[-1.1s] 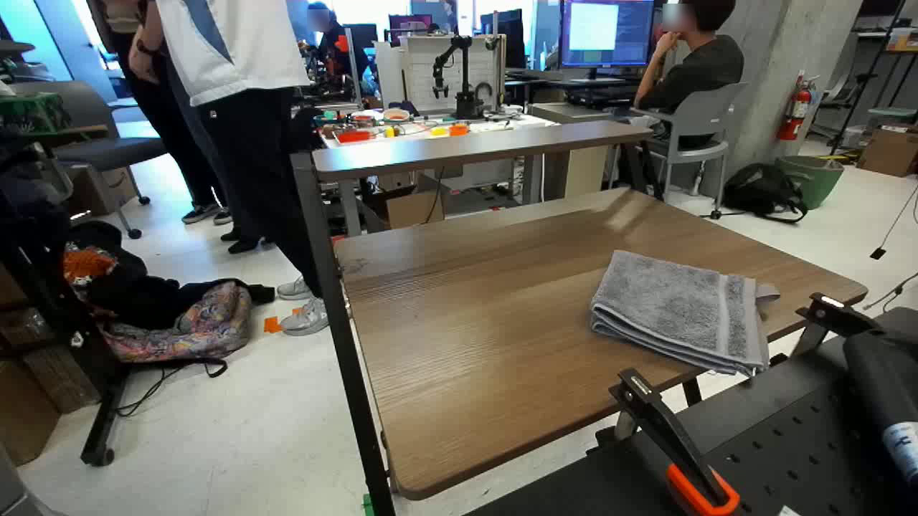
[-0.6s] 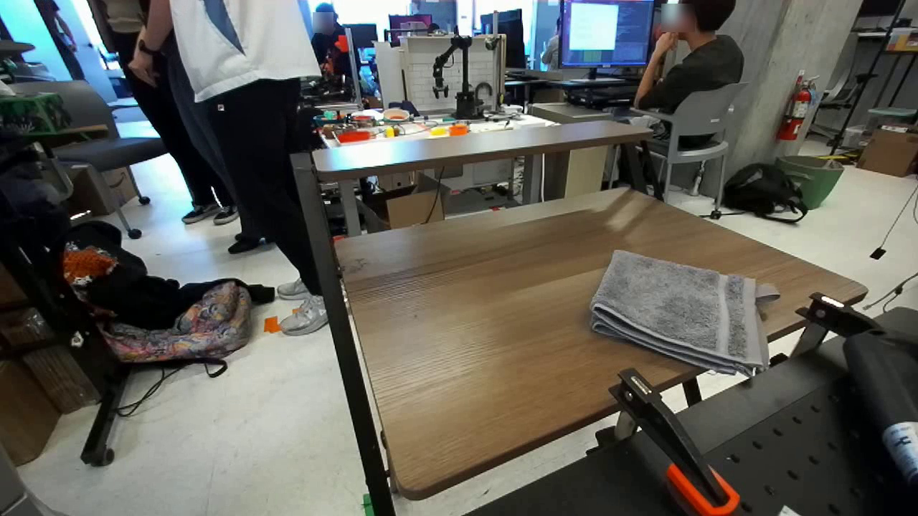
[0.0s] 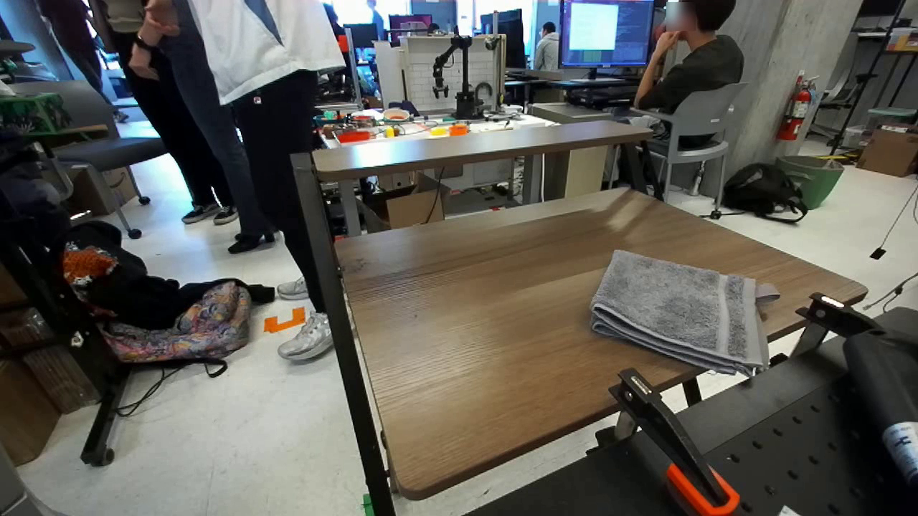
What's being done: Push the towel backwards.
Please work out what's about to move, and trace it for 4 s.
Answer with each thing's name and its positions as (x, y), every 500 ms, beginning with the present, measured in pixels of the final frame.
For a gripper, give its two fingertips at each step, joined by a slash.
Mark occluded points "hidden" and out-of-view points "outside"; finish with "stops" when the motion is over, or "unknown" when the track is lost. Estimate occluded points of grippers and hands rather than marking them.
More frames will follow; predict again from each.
folded gray towel: (681, 310) (681, 310) (681, 310) (682, 310) (676, 302) (657, 272) (655, 243) (656, 235) (658, 228)
gripper: outside (694, 96)/(605, 77) (720, 215)/(641, 212) (730, 288)/(656, 290) (723, 310)/(652, 312) (689, 277)/(625, 275) (692, 247)/(633, 240) (690, 237)/(634, 229) (664, 187)/(608, 178)

